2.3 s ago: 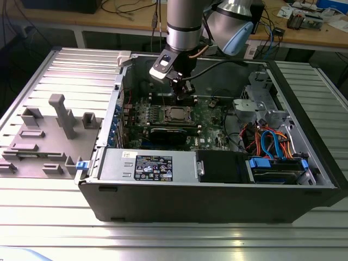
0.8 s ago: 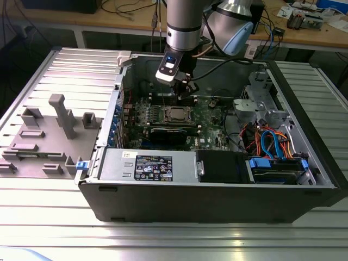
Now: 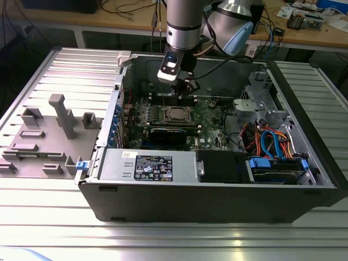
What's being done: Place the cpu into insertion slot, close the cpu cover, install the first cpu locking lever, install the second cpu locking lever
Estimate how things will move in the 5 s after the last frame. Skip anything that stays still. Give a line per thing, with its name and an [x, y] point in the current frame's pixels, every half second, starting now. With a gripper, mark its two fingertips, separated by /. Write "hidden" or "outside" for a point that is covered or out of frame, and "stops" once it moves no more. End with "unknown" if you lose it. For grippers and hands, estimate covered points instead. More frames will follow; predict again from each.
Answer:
gripper: [178, 103]/[178, 103] [179, 103]/[178, 103] [179, 103]/[178, 103] [179, 102]/[178, 102] [179, 102]/[178, 102] [179, 102]/[178, 102] [179, 102]/[178, 102] [176, 102]/[175, 102] [172, 102]/[172, 102] [172, 101]/[172, 101] [168, 101]/[168, 101]

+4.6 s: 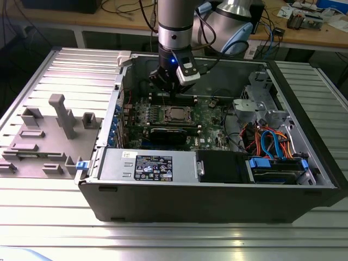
metal CPU locking lever: [163, 98] [163, 98] [163, 98] [163, 98] [163, 98] [163, 98] [163, 98] [163, 98] [165, 98] [168, 98] [173, 101]
gripper: [171, 101]/[171, 101] [167, 101]/[166, 101] [160, 101]/[160, 101] [157, 101]/[157, 101] [157, 97]/[156, 97] [156, 95]/[156, 95] [156, 93]/[156, 93] [158, 93]/[157, 93] [161, 93]/[161, 93] [164, 94]/[164, 94] [164, 93]/[164, 93]

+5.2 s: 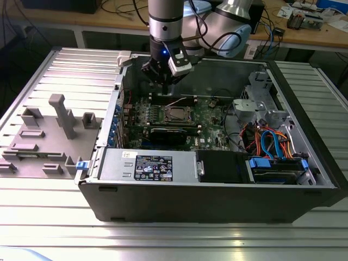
gripper: [165, 93]/[164, 92] [165, 92]/[165, 92] [168, 94]/[168, 94] [170, 95]/[169, 95] [172, 96]/[172, 96] [174, 97]/[173, 97] [176, 97]/[176, 97] [177, 98]/[176, 98] [178, 98]/[178, 98] stops

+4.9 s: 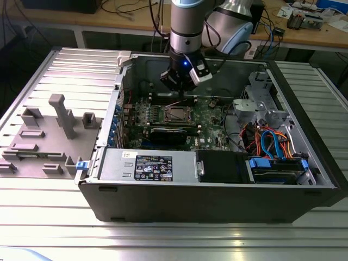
gripper: [180, 99]/[180, 99] [182, 101]/[182, 101] [183, 102]/[182, 102] [183, 104]/[183, 104] stops

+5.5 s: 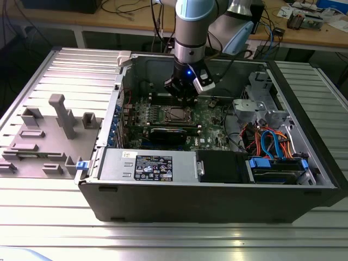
gripper: [183, 106]/[183, 106] [183, 105]/[183, 105] [183, 103]/[183, 103] [184, 102]/[184, 102] [184, 104]/[184, 104] [184, 104]/[184, 104] [184, 104]/[184, 104] [184, 104]/[184, 104] [184, 105]/[184, 105] [184, 102]/[184, 102] [185, 99]/[185, 99]

